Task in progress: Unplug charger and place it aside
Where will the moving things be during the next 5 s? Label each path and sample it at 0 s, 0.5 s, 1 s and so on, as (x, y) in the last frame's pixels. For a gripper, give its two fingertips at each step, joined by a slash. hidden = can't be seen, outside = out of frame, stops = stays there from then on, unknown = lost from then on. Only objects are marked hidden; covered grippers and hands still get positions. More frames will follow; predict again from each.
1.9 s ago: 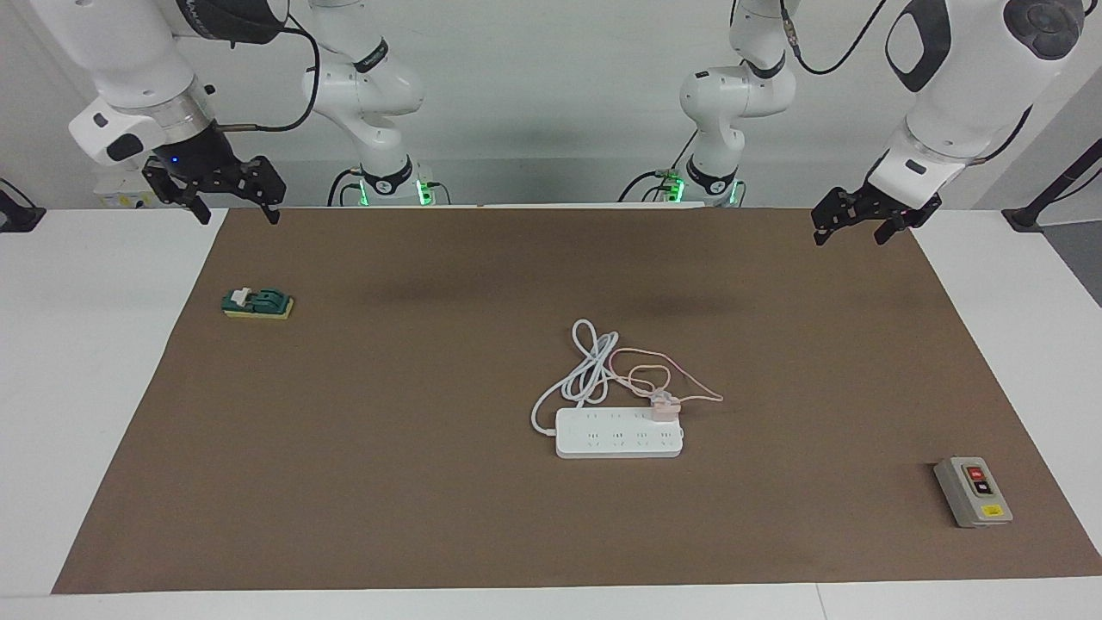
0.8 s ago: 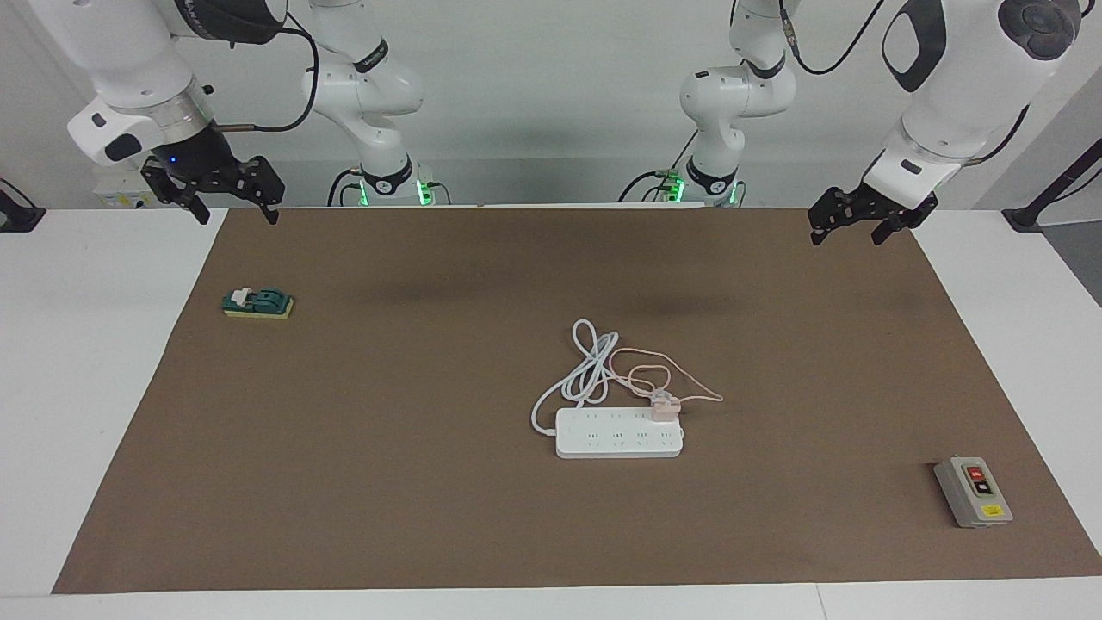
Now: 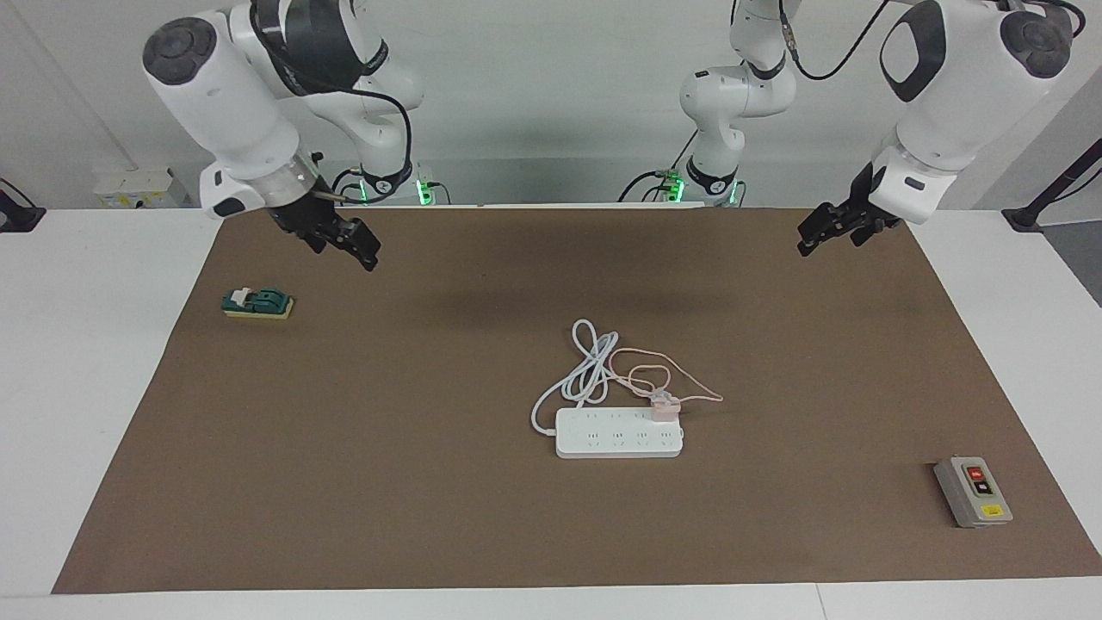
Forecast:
robot's left gripper: (808, 249)/(857, 240) (757, 315)/(792, 285) (733, 383)/(748, 335) (699, 428)/(694, 377) (680, 430)/(674, 380) (675, 425)/(666, 378) (667, 421)/(659, 376) (670, 421)/(662, 379) (684, 431)/(673, 394) (679, 432)/(669, 399) (670, 426)/(664, 401)
robot's right gripper: (321, 248)/(369, 264) (447, 293)/(478, 324) (541, 340)/(558, 382) (574, 380)/(582, 428) (580, 391)/(588, 438) (576, 396)/(586, 442) (571, 407)/(580, 454) stops

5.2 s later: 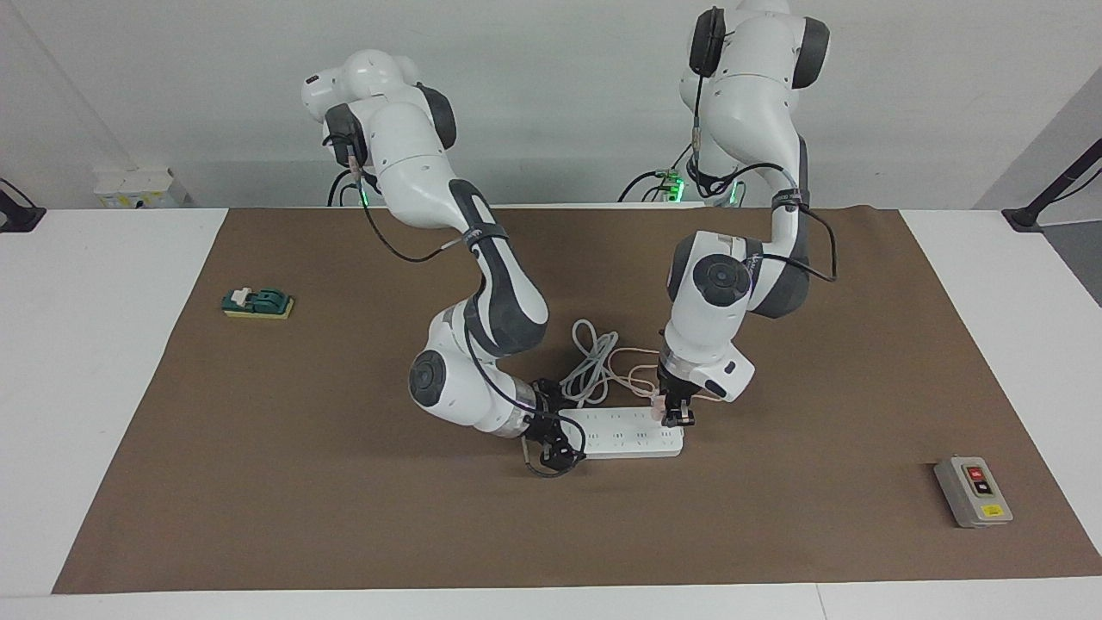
pink charger with cable: (665, 410) (665, 410) (665, 410) (708, 375) (771, 334) (820, 319) (871, 318) (838, 333) stops
robot's left gripper: (668, 420)/(665, 405) (668, 420)/(665, 405) (669, 419)/(666, 404) (708, 390)/(706, 374) (781, 341)/(782, 325) (878, 313)/(882, 299) (874, 322)/(881, 311) (858, 311)/(892, 289) (841, 272)/(887, 260) (821, 249)/(871, 242) (819, 240)/(871, 238)
robot's right gripper: (573, 412)/(582, 456) (573, 412)/(582, 456) (573, 412)/(582, 456) (573, 412)/(582, 456) (577, 409)/(586, 456) (577, 395)/(586, 444) (513, 359)/(523, 409) (393, 301)/(417, 339) (260, 286)/(312, 300) (160, 259)/(227, 258) (160, 221)/(228, 218)

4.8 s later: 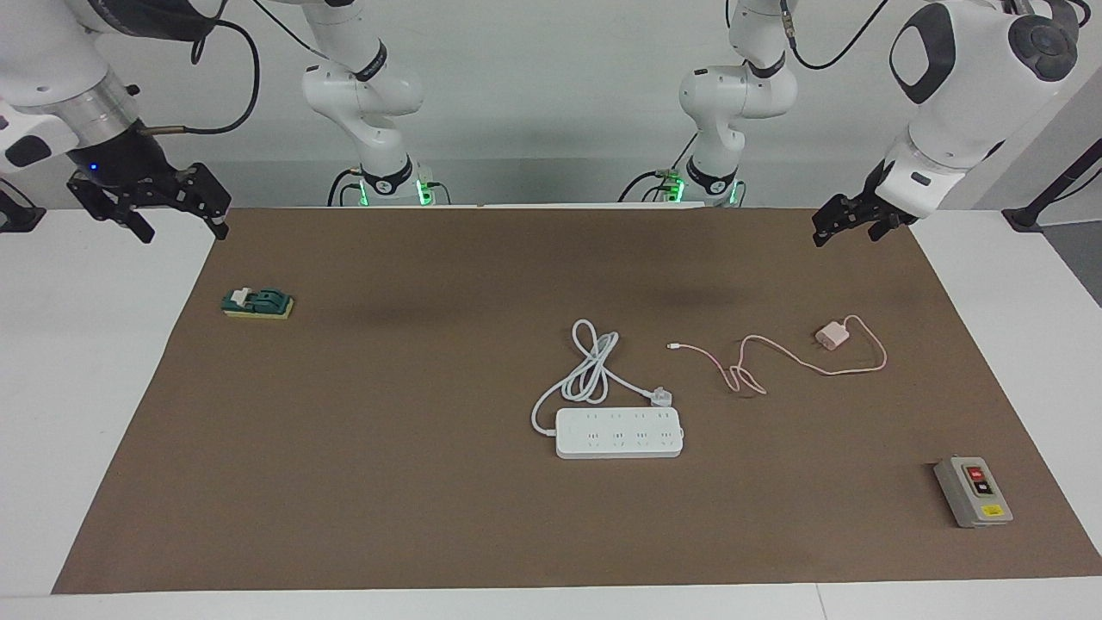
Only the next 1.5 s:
robot's right gripper: (153, 229)/(221, 226) (168, 217)/(235, 215) (174, 211)/(240, 208) (183, 211)/(249, 208)

